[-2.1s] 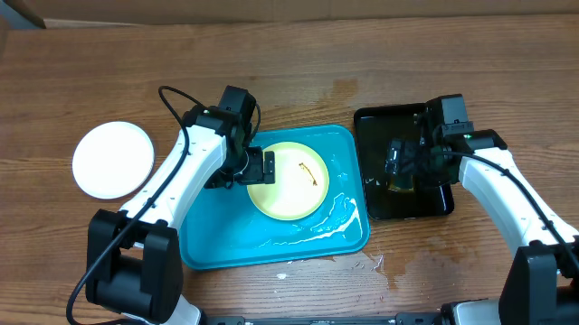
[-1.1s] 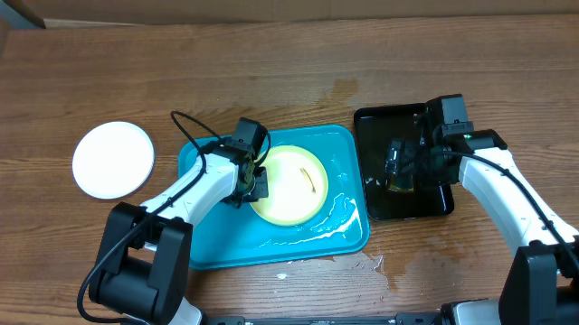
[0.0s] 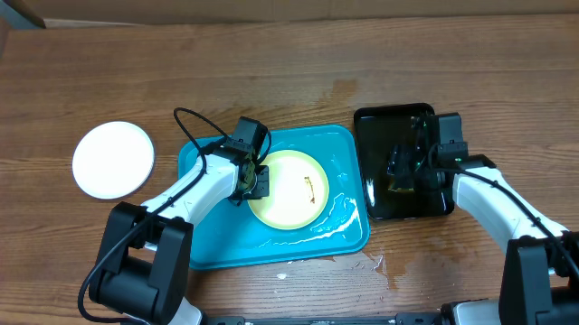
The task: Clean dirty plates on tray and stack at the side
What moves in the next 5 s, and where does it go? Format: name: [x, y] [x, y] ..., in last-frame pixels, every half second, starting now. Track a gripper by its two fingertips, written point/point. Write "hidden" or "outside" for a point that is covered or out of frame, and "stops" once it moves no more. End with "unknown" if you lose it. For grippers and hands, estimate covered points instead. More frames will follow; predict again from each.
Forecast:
pale yellow plate: [288, 190] [289, 190] [289, 190] [289, 190] [289, 190] [289, 190] [289, 190] [290, 185] [291, 179] stops
green and yellow sponge: [402, 173] [401, 173] [401, 170] [402, 169] [403, 170] [403, 171] [403, 169] [400, 162] [398, 155] [397, 148] [402, 146]
robot's left gripper: [247, 189]/[255, 189] [249, 188]/[256, 188] [246, 187]/[260, 186] [243, 184]/[254, 182] [242, 181]/[257, 179] [245, 183]/[253, 181] [246, 184]/[253, 183] [251, 181]/[251, 181] stops
robot's right gripper: [391, 159]/[418, 163] [398, 159]/[408, 160] [394, 157]/[417, 162] [403, 179]/[412, 180] [397, 155]/[418, 158] [397, 171]/[415, 173] [396, 169]/[414, 171] [401, 171]/[402, 171] [406, 145]/[407, 145] [400, 147]/[400, 146] [412, 140]/[413, 140]

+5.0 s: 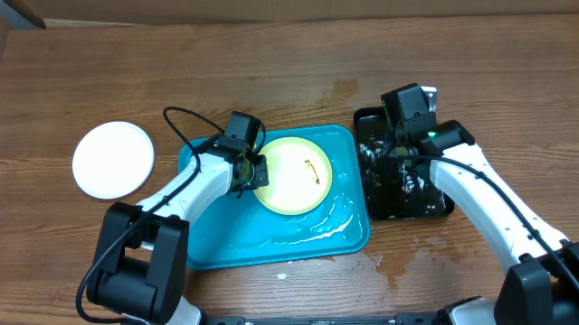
green and yellow sponge: [402, 146] [411, 138] [418, 114] [421, 111] [417, 115] [414, 119] [405, 125] [372, 140] [339, 156] [312, 168] [311, 169]
robot's right gripper: [412, 139]/[412, 140] [425, 136]/[426, 136] [418, 127]/[419, 127] [420, 126]/[421, 126] [409, 126]/[410, 126] [412, 129]/[412, 129] [409, 132]/[410, 133] [383, 140]/[383, 140] [329, 166]/[329, 166] [319, 184]/[322, 182] [314, 195]/[338, 177]

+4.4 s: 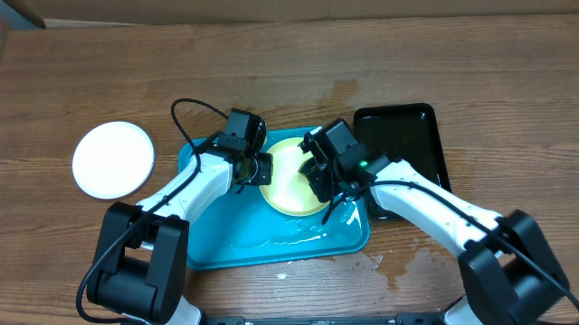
green and yellow sponge: [312, 168] [311, 169] [310, 170] [310, 169] [312, 166] [313, 165] [313, 164] [312, 162] [311, 161] [308, 155] [302, 149]
robot's right gripper: [320, 180]/[320, 180] [311, 191]/[335, 174] [308, 206]/[326, 190] [319, 200]/[325, 195] [323, 197]/[325, 196] [324, 189]/[325, 188] [324, 183]/[325, 183] [324, 179]/[325, 178] [324, 173]/[324, 173] [318, 166]/[319, 166] [311, 158]/[312, 158]

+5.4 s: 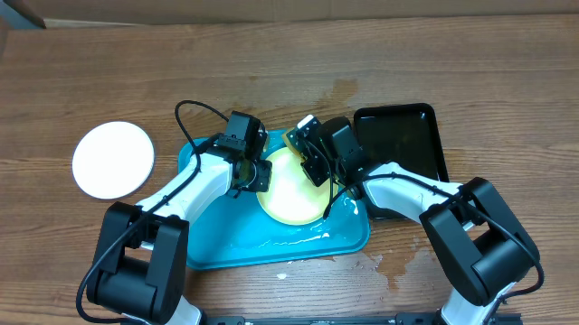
pale yellow plate: [296, 185] [296, 189] [295, 184] [288, 162] [286, 142] [298, 124] [310, 120] [304, 120] [248, 123] [151, 133] [101, 156]
green and yellow sponge: [296, 143] [312, 127] [367, 135] [415, 145] [421, 147] [416, 166] [408, 172] stops
robot's left gripper: [259, 179]/[259, 179] [258, 180]/[259, 180] [254, 183]/[255, 183] [245, 151]/[245, 151] [253, 129]/[253, 129] [272, 110]/[272, 110] [285, 109]/[285, 109] [289, 110]/[289, 110] [243, 113]/[244, 113] [95, 146]/[95, 146] [67, 180]/[68, 178]
robot's right gripper: [307, 155]/[307, 154] [303, 151]/[304, 151] [388, 147]/[389, 147] [420, 161]/[421, 161] [421, 160]/[422, 160] [416, 180]/[417, 180] [411, 185]/[412, 185] stops

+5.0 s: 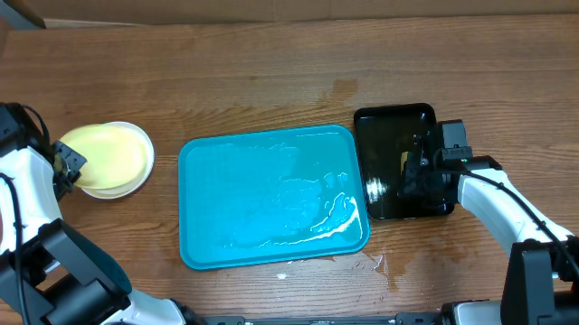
pale yellow plate: [101, 156] [113, 160] stops
robot's left gripper: [67, 180]/[68, 178] [67, 178]/[91, 148] [142, 139]/[169, 117] [190, 130]/[221, 117] stops
robot's right gripper: [411, 183]/[412, 183] [404, 182]/[419, 183] [392, 175]/[431, 179] [396, 130]/[438, 132] [396, 130]/[438, 133] [405, 120]/[450, 122] [490, 135]/[566, 127] [463, 180]/[530, 172] [436, 176]/[490, 169] [420, 185]/[468, 180] [419, 186]/[467, 182]

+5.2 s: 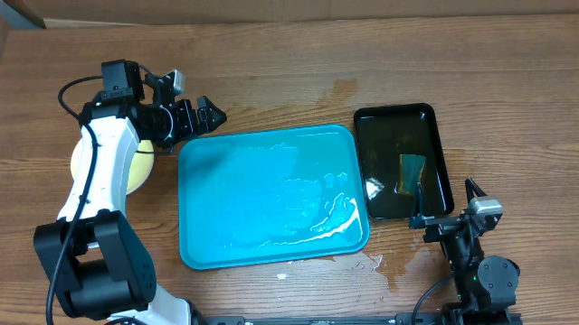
robot's left gripper: [193, 130]/[224, 117] [193, 130]/[224, 117] [140, 109]/[188, 101] [102, 164]/[171, 163] [128, 227]/[189, 224] [116, 182]/[177, 184] [137, 180]/[187, 177] [145, 199]/[189, 187] stops

